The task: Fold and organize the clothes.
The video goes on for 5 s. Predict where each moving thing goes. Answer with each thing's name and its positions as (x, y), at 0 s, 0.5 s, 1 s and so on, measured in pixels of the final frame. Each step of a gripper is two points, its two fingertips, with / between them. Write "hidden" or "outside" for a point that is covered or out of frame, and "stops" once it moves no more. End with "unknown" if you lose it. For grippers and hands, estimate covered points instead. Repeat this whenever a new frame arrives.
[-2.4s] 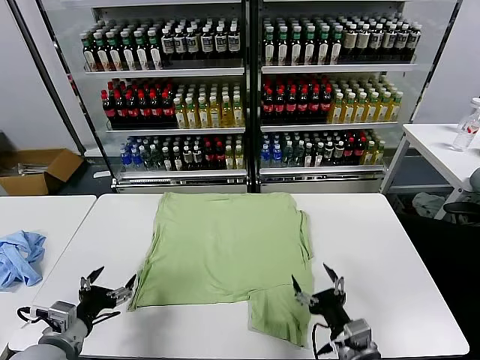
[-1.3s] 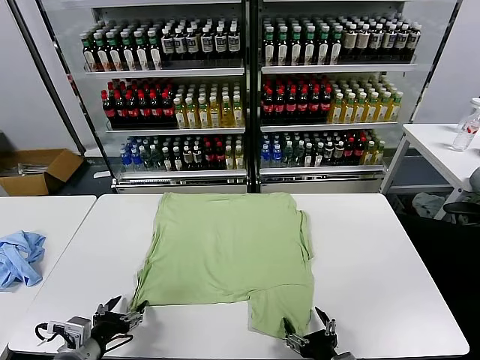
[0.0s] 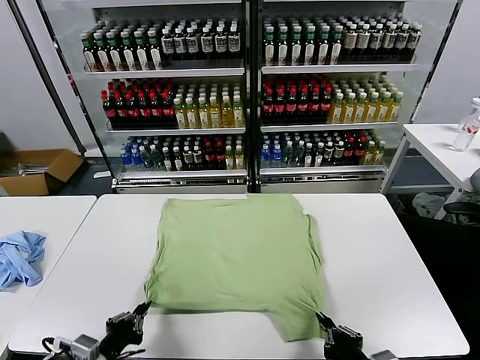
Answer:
light green shirt: (240, 259) (244, 256) (244, 248) (244, 244) (243, 244) (243, 244) (243, 244) (243, 248) (241, 264) (240, 280) (239, 283)
robot's left gripper: (151, 306)/(153, 307) (145, 285)/(147, 285) (161, 253)/(163, 254) (167, 245)/(169, 246) (154, 244)/(166, 246) (141, 256)/(167, 261) (150, 265)/(163, 267) (159, 270)/(160, 271) (149, 294)/(150, 295) (139, 305)/(146, 307) (141, 263)/(165, 269)
robot's right gripper: (325, 321)/(323, 322) (325, 290)/(323, 291) (319, 263)/(317, 263) (319, 254)/(316, 254) (332, 255)/(316, 258) (338, 273)/(309, 278) (325, 279)/(314, 281) (320, 284)/(318, 284) (331, 310)/(329, 310) (336, 311)/(326, 313) (343, 254)/(315, 258)

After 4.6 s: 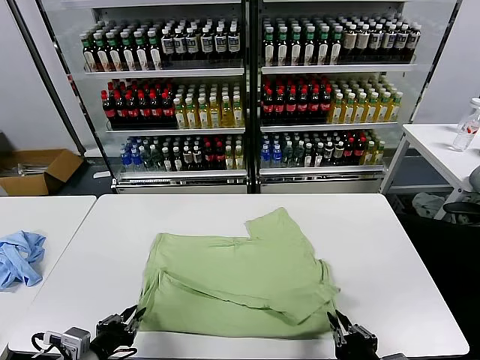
light green shirt: (239, 283) (239, 283) (239, 283) (239, 283) (239, 283) (236, 281) (233, 282) (229, 286) (227, 295) stops
robot's left gripper: (139, 300)/(150, 302) (141, 254)/(168, 261) (148, 229)/(173, 235) (146, 229)/(170, 234) (147, 232)/(168, 236) (157, 236)/(165, 238) (157, 235)/(158, 236) (148, 240)/(149, 240) (147, 256)/(149, 256) (149, 270)/(150, 271) (140, 270)/(150, 275)
robot's right gripper: (338, 303)/(325, 306) (339, 242)/(310, 246) (314, 204)/(289, 207) (295, 204)/(272, 207) (290, 212)/(271, 214) (282, 213)/(277, 214) (286, 208)/(284, 208) (297, 234)/(295, 234) (307, 258)/(305, 259) (313, 274)/(311, 275) (322, 284)/(311, 286)

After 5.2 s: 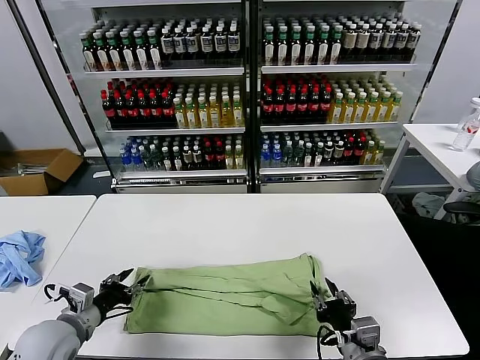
light green shirt: (228, 299) (228, 299) (229, 299) (204, 295) (170, 291) (176, 288) (192, 288) (195, 288) (196, 288) (195, 287) (180, 284)
robot's left gripper: (132, 269)/(150, 275) (126, 283)/(156, 283) (143, 293)/(157, 290) (145, 284)/(146, 283) (69, 261)/(72, 261) (143, 257)/(145, 257) (202, 260)/(203, 260) (221, 255)/(230, 254) (159, 267)/(186, 266) (148, 279)/(170, 277) (155, 277)/(161, 276)
robot's right gripper: (327, 280)/(309, 283) (337, 278)/(304, 285) (340, 277)/(306, 284) (341, 276)/(307, 282) (340, 271)/(306, 278) (340, 272)/(306, 278) (339, 273)/(306, 279) (337, 271)/(304, 278) stops

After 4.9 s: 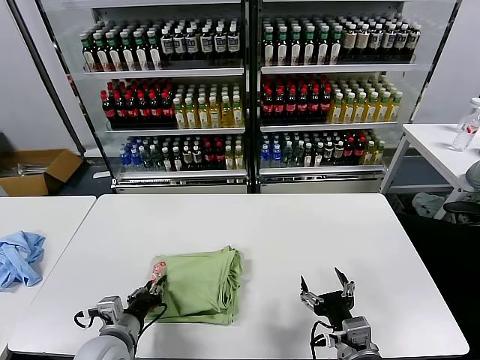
light green shirt: (195, 287) (120, 270) (127, 265) (188, 267) (204, 270) (217, 271) (217, 271) (216, 271) (252, 265) (262, 268) (263, 268)
robot's left gripper: (157, 279)/(166, 278) (86, 250)/(88, 250) (115, 241)/(117, 241) (216, 253)/(218, 253) (230, 234)/(244, 233) (167, 220)/(199, 223) (150, 225)/(183, 230) (153, 228)/(185, 235) (151, 221)/(184, 230) (163, 207)/(194, 221) (160, 205)/(192, 218)
robot's right gripper: (335, 271)/(302, 279) (335, 267)/(302, 274) (336, 268)/(303, 275) (337, 267)/(304, 274) (339, 260)/(307, 267) (298, 259)/(269, 264) (268, 271)/(248, 274) (255, 266)/(250, 267) (291, 250)/(289, 250) (319, 238)/(303, 241) (353, 209)/(321, 215)

